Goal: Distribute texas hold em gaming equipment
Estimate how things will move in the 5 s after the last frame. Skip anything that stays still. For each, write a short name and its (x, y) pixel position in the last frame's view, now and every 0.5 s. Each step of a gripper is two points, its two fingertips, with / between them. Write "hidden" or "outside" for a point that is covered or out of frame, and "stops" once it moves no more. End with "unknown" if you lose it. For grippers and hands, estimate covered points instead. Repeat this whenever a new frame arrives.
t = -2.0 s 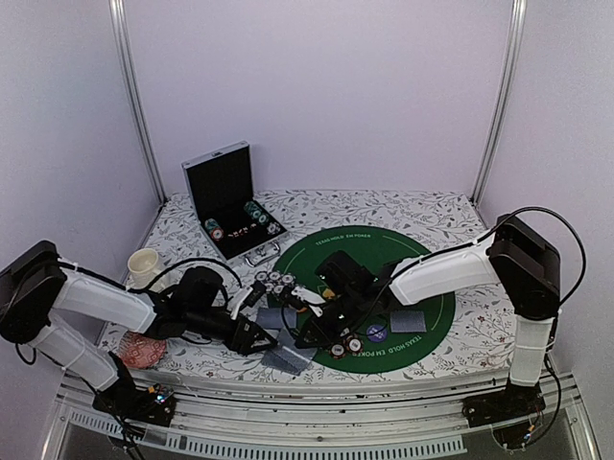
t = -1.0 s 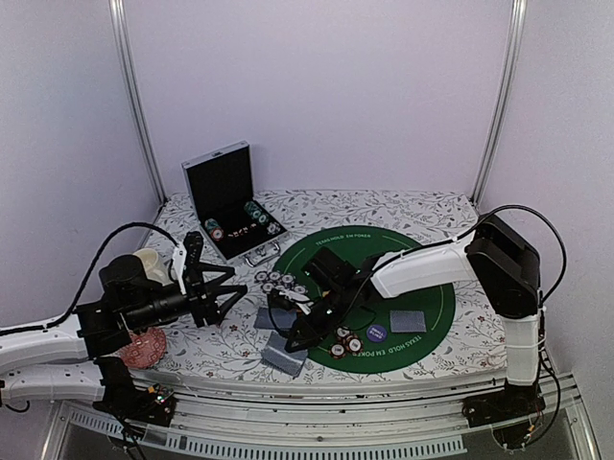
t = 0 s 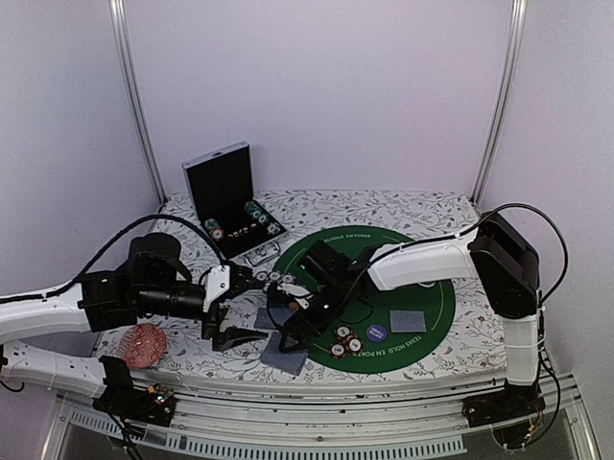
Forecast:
blue-backed card deck: (284, 356) (284, 356) (284, 356) (284, 356) (284, 356) (284, 356) (284, 355) (285, 354) (286, 351) (284, 324) (287, 293)
blue-backed playing card: (284, 353) (284, 353) (284, 353) (284, 353) (284, 353) (284, 353) (284, 353) (285, 352) (286, 349) (284, 322) (287, 291)
robot's left gripper: (265, 288)/(267, 337) (290, 337)/(277, 381) (293, 330)/(280, 371) (292, 330)/(280, 368) (292, 333)/(279, 370) (291, 334)/(279, 371) (289, 336)/(276, 373) (291, 341)/(280, 369) (291, 343)/(283, 364) (286, 312)/(283, 334) (285, 277)/(286, 302)
robot's right gripper: (282, 349)/(299, 332) (306, 324)/(330, 308) (325, 333)/(350, 319) (326, 336)/(351, 322) (327, 336)/(352, 323) (327, 338)/(352, 325) (328, 338)/(353, 325) (330, 336)/(355, 323) (340, 313)/(368, 302) (336, 286)/(362, 281) (303, 282)/(323, 282)

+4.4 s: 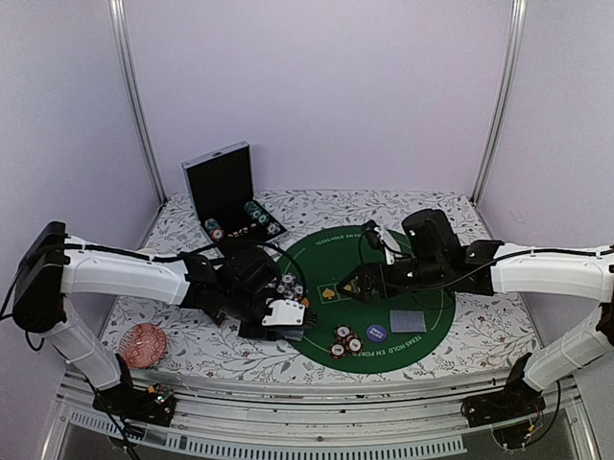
blue-backed card deck: (284, 328) (287, 294) (287, 293) (286, 296) (286, 299) stops
blue-backed playing card: (284, 326) (287, 292) (287, 291) (287, 294) (287, 298) (287, 299) (290, 299) (292, 299) (294, 300) (295, 301) (301, 293)
robot's left gripper: (285, 316)/(282, 337) (285, 278)/(286, 302) (284, 277)/(285, 302) (283, 275)/(284, 315) (283, 281)/(284, 311) stops
robot's right gripper: (338, 288)/(364, 283) (305, 282)/(326, 281) (289, 291)/(301, 291) (292, 294)/(293, 294) (294, 294)/(295, 294) (294, 294)/(301, 292) (299, 292)/(308, 290) (302, 295)/(311, 292) (306, 291)/(312, 290) (312, 289)/(312, 288) (316, 282)/(316, 282)

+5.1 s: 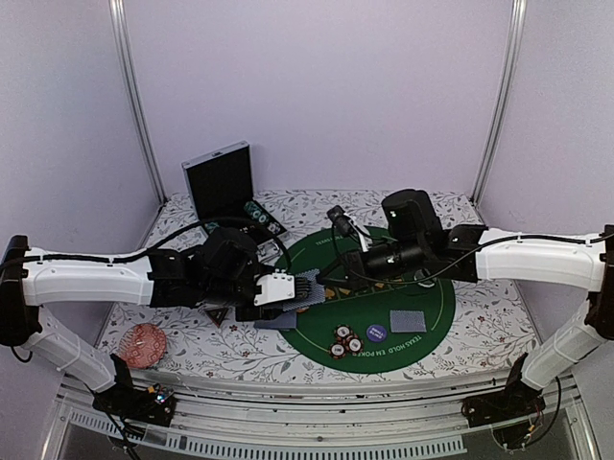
blue-backed playing card: (303, 290) (311, 288) (346, 274) (408, 299) (407, 316) (407, 318) stops
robot's right gripper: (319, 279)/(319, 279) (327, 278)/(327, 277) (364, 257)/(364, 257) (421, 298)/(422, 298) (419, 308)/(420, 308) (420, 309)/(431, 313) (371, 284)/(394, 282) (300, 292)/(315, 286) (296, 296)/(314, 292) (302, 296)/(315, 292) (309, 294)/(313, 292)

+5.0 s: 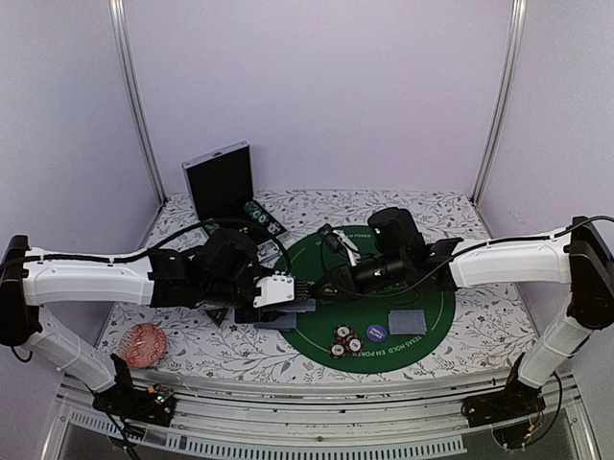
blue-backed card deck: (286, 304) (286, 304) (286, 304) (282, 292) (276, 279) (272, 270) stops
diamond-suit playing card: (295, 303) (302, 296) (338, 266) hidden hidden hidden hidden hidden hidden (321, 288) (321, 288)
blue-backed playing card: hidden hidden (287, 303) (283, 291) (277, 278) (273, 269) stops
robot's left gripper: (284, 289)/(284, 314) (284, 289)/(284, 314) (282, 287)/(283, 312) (273, 268)/(278, 291) (263, 257)/(270, 280) (263, 257)/(270, 280) (263, 257)/(270, 280) (263, 257)/(270, 280) (265, 255)/(272, 278) (268, 258)/(274, 281) (261, 263)/(267, 285)
robot's right gripper: (309, 293)/(313, 292) (317, 289)/(318, 289) (358, 260)/(358, 260) (369, 248)/(369, 248) (335, 279)/(335, 278) (320, 295)/(320, 295) (319, 299)/(320, 299) (316, 309)/(321, 299) (318, 301)/(332, 275) (308, 252)/(325, 232) (290, 247)/(303, 239)

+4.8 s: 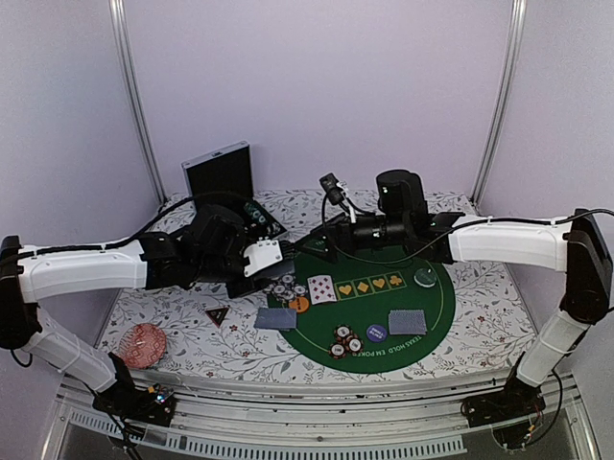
blue-backed playing card: (274, 269) (274, 270) (274, 271) (274, 272) (274, 273) (275, 273) (278, 271) (282, 270) (284, 270) (286, 268) (293, 259)
robot's right gripper: (295, 247)/(310, 236) (288, 245)/(300, 239) (298, 235)/(305, 237) (290, 250)/(297, 255) (278, 255)/(287, 259) (282, 262)/(292, 263) (288, 258)/(294, 259) (292, 258)/(295, 258) (294, 259)/(298, 259) (298, 256)/(299, 256) (303, 244)/(303, 244)

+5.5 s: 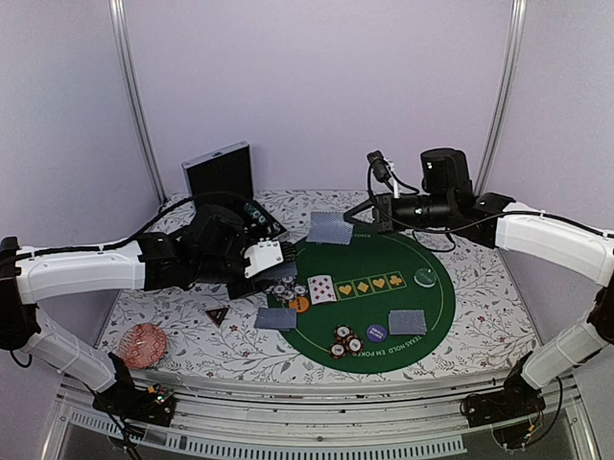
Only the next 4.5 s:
blue-backed playing card: (330, 228) (365, 243) hidden hidden hidden hidden hidden hidden hidden (343, 287)
robot's right gripper: (345, 217)/(346, 217) (372, 232)/(373, 232) (349, 257)/(349, 257) (349, 272)/(349, 271) (354, 260)/(354, 259) (352, 267)/(352, 267) (343, 292)/(343, 292) (342, 297)/(342, 296) (340, 300)/(342, 293) (326, 296)/(338, 258)

